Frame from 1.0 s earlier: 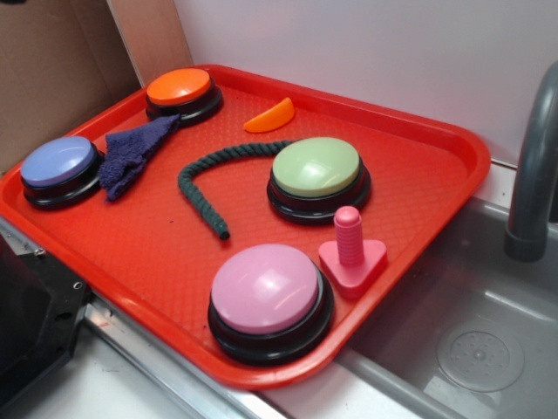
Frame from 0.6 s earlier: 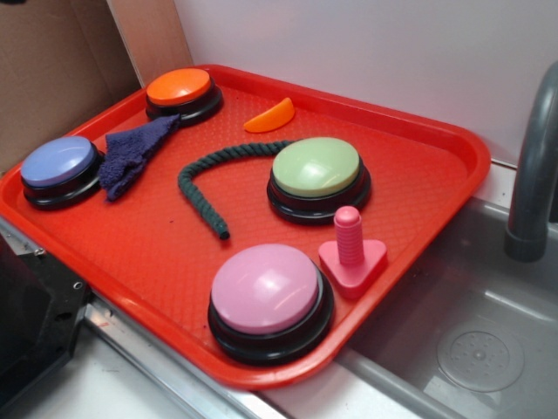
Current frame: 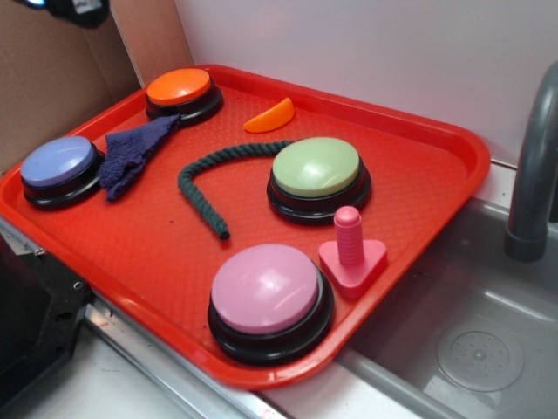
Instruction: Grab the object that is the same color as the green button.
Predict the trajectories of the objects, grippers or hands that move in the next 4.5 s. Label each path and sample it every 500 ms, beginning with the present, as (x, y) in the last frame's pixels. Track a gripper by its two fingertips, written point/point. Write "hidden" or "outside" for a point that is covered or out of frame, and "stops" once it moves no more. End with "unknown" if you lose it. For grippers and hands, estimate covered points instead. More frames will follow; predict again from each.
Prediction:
dark green rope: (213, 162) (213, 162) (213, 162) (213, 162) (213, 162) (213, 162) (213, 162) (207, 170) (189, 142) (148, 69)
black robot gripper: (91, 26)/(64, 17) (160, 55)/(130, 43) (195, 84)/(164, 70) (192, 100)/(165, 87) (193, 118)/(169, 104) (208, 159)/(182, 139) (210, 184)/(184, 162) (200, 191)/(182, 173) (180, 157)/(163, 144) (132, 75)/(114, 65)

